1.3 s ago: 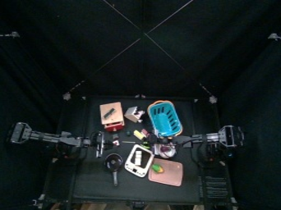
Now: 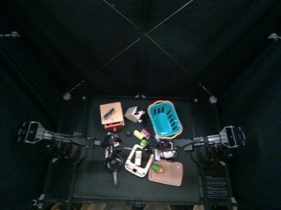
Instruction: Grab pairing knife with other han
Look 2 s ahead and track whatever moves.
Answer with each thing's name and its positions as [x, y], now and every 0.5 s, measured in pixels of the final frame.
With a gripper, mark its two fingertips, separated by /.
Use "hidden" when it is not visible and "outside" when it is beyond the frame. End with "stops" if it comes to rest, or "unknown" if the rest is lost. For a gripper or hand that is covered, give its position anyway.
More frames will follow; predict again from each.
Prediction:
robot's left gripper: [125, 142]/[124, 152] [127, 144]/[126, 150] [127, 145]/[126, 151] [127, 147]/[127, 150] [128, 148]/[128, 151]

